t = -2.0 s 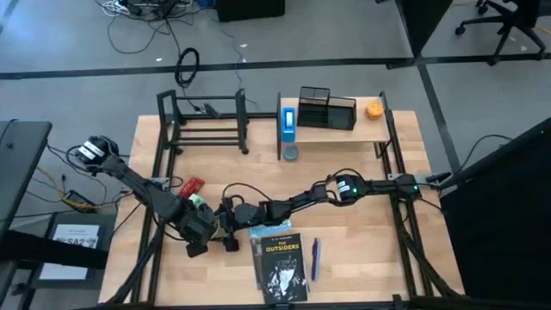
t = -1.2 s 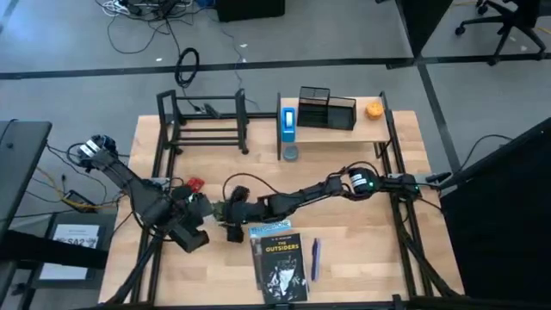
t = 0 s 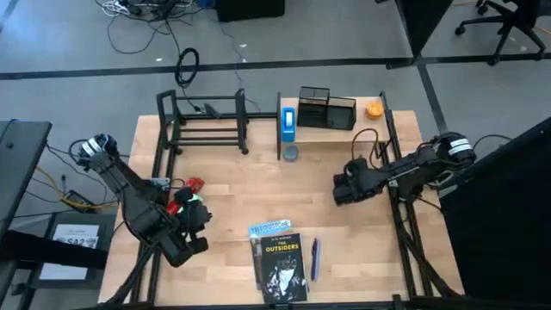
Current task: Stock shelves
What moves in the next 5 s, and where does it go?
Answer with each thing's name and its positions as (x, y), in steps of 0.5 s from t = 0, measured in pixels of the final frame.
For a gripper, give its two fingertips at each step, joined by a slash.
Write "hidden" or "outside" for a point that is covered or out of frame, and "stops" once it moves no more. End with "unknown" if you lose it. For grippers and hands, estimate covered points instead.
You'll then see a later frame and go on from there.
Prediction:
small plant in white pot: (354, 177) (363, 165) (365, 163) (368, 160) stops
black The Outsiders book: (283, 268) (283, 268) (283, 268) (283, 268) (283, 268) (283, 268) (283, 268) (283, 268) (283, 268) (281, 268) (272, 265)
Acadia book: (275, 260) (275, 260) (275, 260) (275, 260) (275, 260) (275, 260) (275, 260) (275, 260) (275, 260) (272, 259) (264, 256)
left gripper: (201, 222)/(189, 209) (202, 223)/(190, 210) (204, 224)/(192, 211) (204, 224)/(192, 211) (205, 224)/(193, 211) (205, 224)/(193, 211) (218, 237)/(207, 222) (237, 254)/(227, 237) (262, 265)/(253, 254) (267, 265)/(262, 258) (261, 263)/(257, 255)
right gripper: (350, 186)/(350, 170) (359, 175)/(356, 159) (364, 173)/(357, 158) (369, 171)/(359, 158) (371, 169)/(360, 157) (359, 169)/(355, 151) (334, 199)/(331, 182) (313, 232)/(309, 217) (315, 249)/(317, 237) (305, 263)/(307, 254) (292, 263)/(294, 255)

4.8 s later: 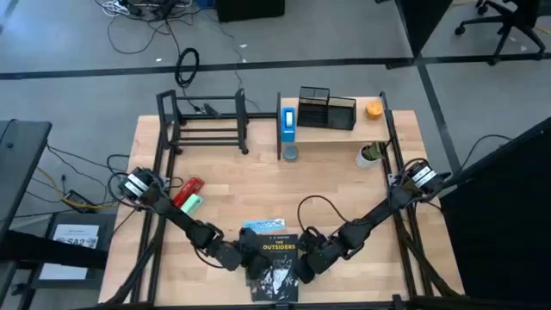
black The Outsiders book: (276, 268) (266, 262) (274, 260) (270, 250) (265, 246) (268, 247) (273, 249) (270, 229) (254, 182) (231, 135) (218, 100)
blue Yellowstone book: (265, 248) (259, 245) (264, 244) (269, 237) (268, 235) (270, 235) (275, 235) stops
left gripper: (269, 264)/(264, 257) (249, 260)/(245, 252) (257, 267)/(254, 259) (258, 258)/(254, 251) (253, 250)/(249, 245) (255, 256)/(253, 249) (261, 256)/(257, 250) (257, 239)/(253, 233) (246, 198)/(242, 195) (231, 152)/(225, 151) (224, 116)/(217, 118)
right gripper: (294, 265)/(296, 257) (288, 259)/(291, 251) (286, 253)/(288, 246) (283, 253)/(285, 245) (286, 255)/(288, 247) (289, 259)/(292, 251) (291, 261)/(294, 252) (292, 261)/(293, 249) (291, 261)/(292, 247) stops

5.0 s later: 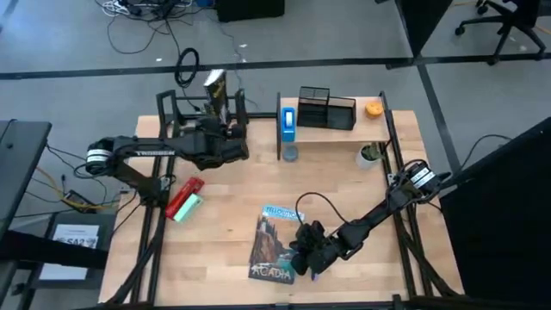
black The Outsiders book: (218, 100) (226, 102) (233, 106) stops
blue Yellowstone book: (277, 236) (277, 236) (277, 236) (277, 236) (277, 236) (277, 236) (277, 235) (276, 234) (276, 234) (285, 238) (289, 241)
left gripper: (224, 116)/(217, 118) (230, 113)/(223, 115) (238, 116)/(230, 118) (239, 114)/(226, 116) (238, 117)/(215, 110) (250, 186)/(230, 174) (260, 233)/(249, 223) (264, 238)/(255, 228) (267, 242)/(262, 233) (270, 244)/(266, 236) (270, 247)/(266, 239)
right gripper: (290, 260)/(290, 245) (290, 260)/(290, 245) (290, 260)/(290, 245) (290, 260)/(290, 245) (290, 261)/(289, 245) (294, 265)/(295, 250) (296, 266)/(298, 253) (293, 264)/(296, 253) (291, 263)/(294, 253) (295, 268)/(298, 258) (299, 273)/(301, 262)

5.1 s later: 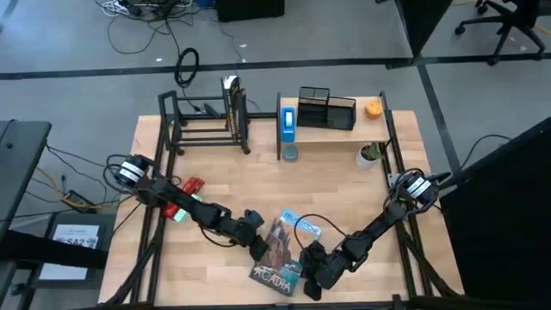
Acadia book: (282, 257) (281, 255) (279, 252) (269, 250) (267, 252) (269, 257) (272, 259) (274, 262) (275, 259) (275, 253) (273, 251)
blue Yellowstone book: (289, 242) (289, 241) (287, 238) (281, 239) (276, 238) stops
left gripper: (269, 247)/(266, 239) (271, 245)/(268, 237) (275, 251)/(270, 242) (263, 245)/(259, 237) (259, 245)/(255, 238) (255, 247)/(252, 240) (261, 247)/(258, 240) (268, 247)/(264, 239) (271, 244)/(267, 236) (272, 239)/(268, 232) (270, 238)/(267, 231)
right gripper: (300, 274)/(301, 263) (299, 274)/(300, 263) (294, 265)/(297, 257) (293, 267)/(297, 257) (293, 267)/(297, 257) (293, 267)/(297, 257) (295, 266)/(297, 254) (296, 265)/(297, 252) (297, 263)/(297, 250) (296, 260)/(296, 247) (295, 257)/(294, 244)

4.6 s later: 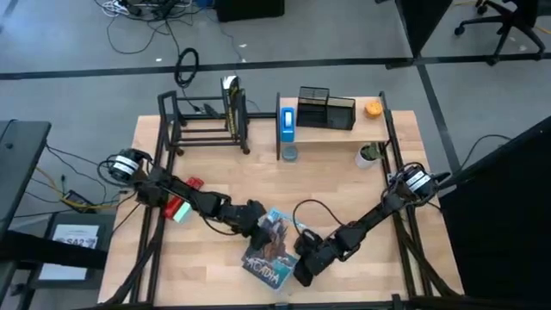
Acadia book: (275, 252) (272, 250) (270, 248) (268, 246) (264, 240) (260, 232) (265, 231) (274, 233) (283, 227) (288, 222) (287, 220)
blue Yellowstone book: (275, 241) (276, 241) (276, 240) (276, 239) (275, 235) (272, 230) (275, 228) (282, 228) (289, 229) stops
left gripper: (272, 239)/(269, 232) (270, 238)/(266, 231) (267, 237)/(264, 231) (265, 237)/(262, 231) (265, 232)/(261, 226) (258, 228)/(256, 222) (257, 230)/(254, 224) (267, 231)/(265, 225) (277, 233)/(274, 227) (278, 233)/(274, 228) (271, 233)/(268, 228)
right gripper: (296, 259)/(296, 246) (294, 256)/(294, 243) (292, 253)/(291, 239) (290, 250)/(288, 236) (289, 250)/(288, 237) (284, 249)/(285, 235) (282, 250)/(283, 235) (289, 250)/(288, 236) (288, 248)/(289, 234) (288, 247)/(290, 232) (297, 249)/(301, 232)

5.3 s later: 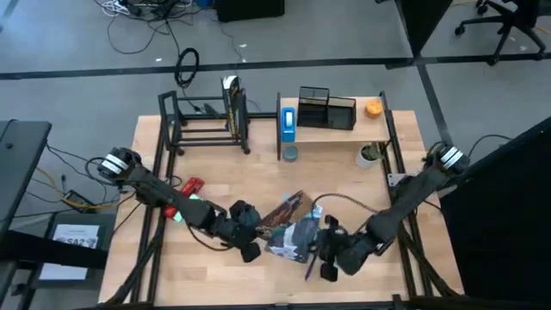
Acadia book: (285, 217) (289, 220) (301, 220) (303, 225) (304, 230) (306, 231) (298, 214) (255, 132) (213, 88) (215, 97) (224, 101)
left gripper: (266, 234)/(263, 230) (269, 236)/(268, 232) (281, 241)/(280, 237) (279, 239)/(278, 229) (278, 238)/(277, 222) (282, 235)/(280, 223) (280, 220)/(278, 216) (244, 155)/(240, 152) (213, 113)/(207, 112) (218, 111)/(213, 112) (227, 114)/(222, 115)
right gripper: (308, 250)/(316, 231) (316, 238)/(321, 221) (296, 250)/(311, 230) (299, 248)/(311, 234) (303, 245)/(311, 239) (303, 243)/(310, 238) (301, 241)/(308, 236) (299, 246)/(304, 234) (299, 254)/(302, 241) (300, 260)/(302, 247) (300, 262)/(301, 250)

